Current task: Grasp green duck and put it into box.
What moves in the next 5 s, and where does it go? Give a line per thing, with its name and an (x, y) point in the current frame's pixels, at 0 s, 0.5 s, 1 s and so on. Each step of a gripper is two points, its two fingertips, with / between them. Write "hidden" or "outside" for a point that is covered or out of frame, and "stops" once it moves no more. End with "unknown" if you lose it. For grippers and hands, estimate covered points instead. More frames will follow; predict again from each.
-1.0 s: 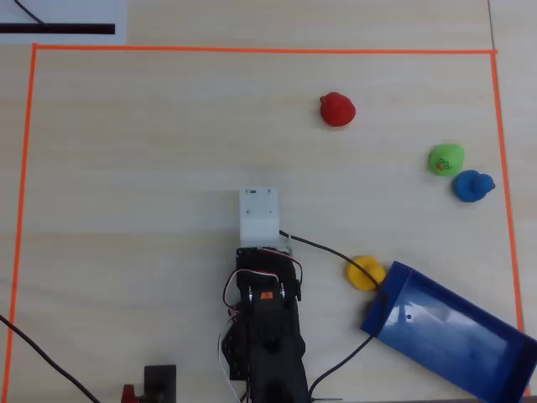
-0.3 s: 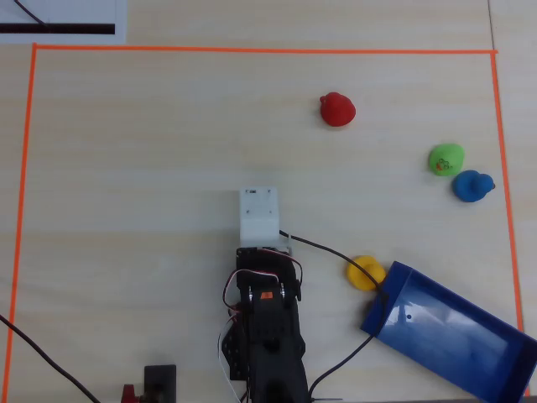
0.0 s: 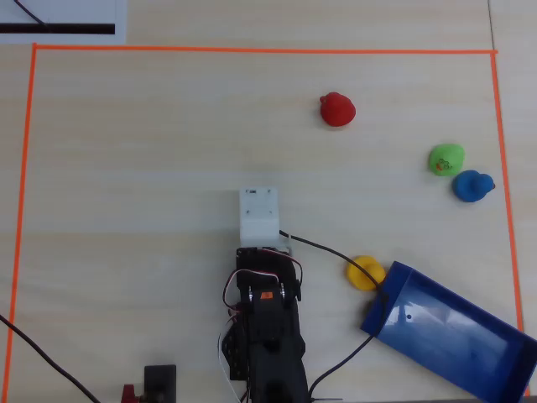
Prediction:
gripper: (252, 251)/(252, 251) (252, 251)/(252, 251) (252, 251)/(252, 251) (252, 252)/(252, 252) (298, 122)/(300, 123) (488, 85)/(506, 107) (477, 155)/(497, 182) (458, 162)/(478, 188) (451, 164)/(473, 189) (454, 161)/(472, 181) (454, 159)/(458, 163)

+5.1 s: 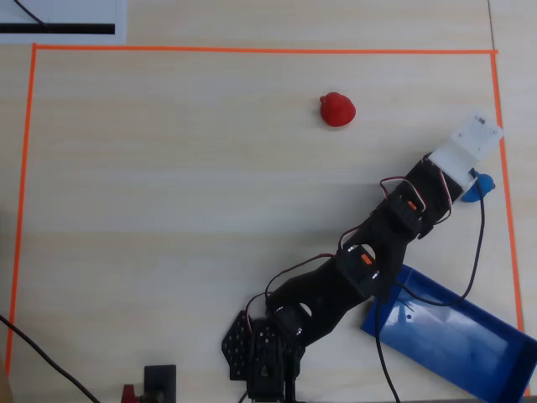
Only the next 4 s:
green duck: hidden hidden (503, 353) (463, 344) hidden hidden hidden hidden (436, 342)
gripper: (455, 159)/(459, 164) (483, 141)/(486, 145) (496, 339)/(496, 345) (452, 338)/(453, 344) (457, 336)/(459, 341) (459, 342)/(464, 359) (504, 271)/(504, 275) (265, 155)/(265, 155) (253, 247)/(253, 247)

